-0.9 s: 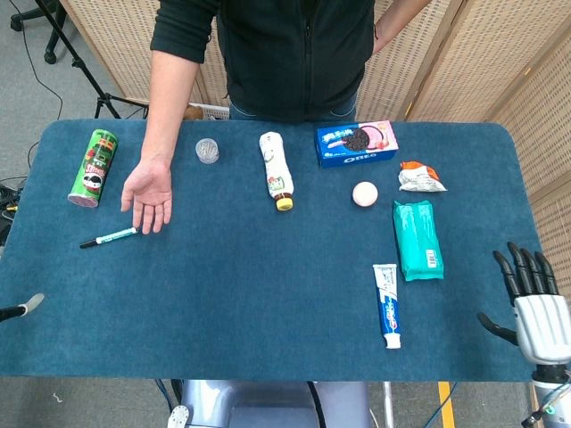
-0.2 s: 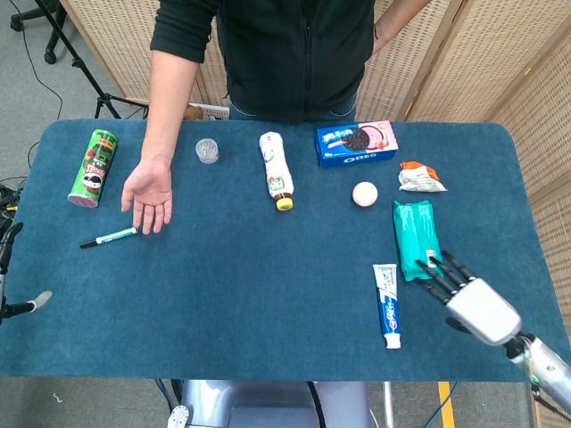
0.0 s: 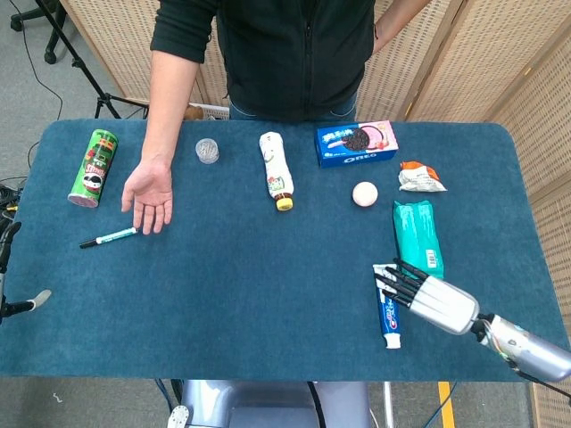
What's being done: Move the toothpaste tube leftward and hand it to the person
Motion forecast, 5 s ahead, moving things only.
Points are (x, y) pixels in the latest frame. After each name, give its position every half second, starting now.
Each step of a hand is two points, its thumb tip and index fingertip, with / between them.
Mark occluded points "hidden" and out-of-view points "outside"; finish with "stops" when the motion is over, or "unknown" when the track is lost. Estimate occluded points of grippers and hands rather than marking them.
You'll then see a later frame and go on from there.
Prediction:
blue and white toothpaste tube: (388, 306) (388, 306) (390, 307) (389, 310) (343, 308) (284, 299) (244, 288) (229, 292) stops
left robot hand: (49, 292)/(20, 223) (52, 290)/(23, 221) (56, 291)/(29, 223) (58, 291)/(32, 224) (56, 292)/(29, 224) (55, 294)/(30, 225) (57, 295)/(33, 226) (60, 295)/(38, 226) (95, 303)/(99, 236) (183, 294)/(210, 281) (215, 300)/(247, 295)
right robot hand: (410, 308)/(382, 291) (394, 311)/(365, 295) (394, 314)/(373, 310) (392, 319)/(374, 320) (346, 318)/(327, 323) (287, 310)/(267, 316) (246, 302)/(222, 303) (236, 309)/(201, 297) (385, 270)/(352, 218) (485, 285)/(521, 222) (503, 287)/(547, 228)

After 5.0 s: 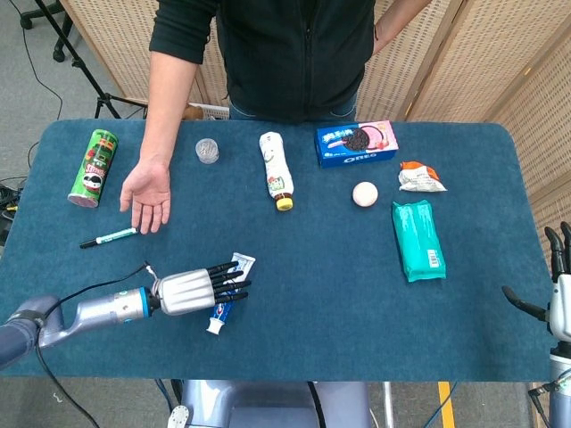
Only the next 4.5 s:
blue and white toothpaste tube: (229, 292) (229, 292) (219, 297) (221, 289) (207, 262) (160, 228) (140, 213) (143, 210) (140, 205) (140, 201)
left robot hand: (215, 300)/(247, 295) (219, 310)/(259, 309) (214, 307)/(242, 314) (214, 299)/(239, 302) (201, 274)/(225, 276) (161, 242)/(185, 236) (145, 227)/(168, 210) (152, 225)/(171, 194) (150, 228)/(168, 170) (142, 225)/(156, 152)
right robot hand: (503, 287)/(547, 228) (509, 285)/(554, 226) (507, 286)/(551, 227) (504, 288)/(547, 228) (500, 290)/(543, 229) (494, 292)/(535, 230) (491, 292)/(531, 231) (489, 293)/(529, 231) (487, 294)/(525, 232) (484, 296)/(520, 233)
person's outstretched hand (left in image): (122, 210)/(135, 226) (122, 210)/(135, 226) (123, 210)/(136, 226) (124, 210)/(136, 226) (124, 210)/(137, 226) (123, 210)/(136, 226) (122, 206)/(136, 226) (121, 199)/(135, 226) stops

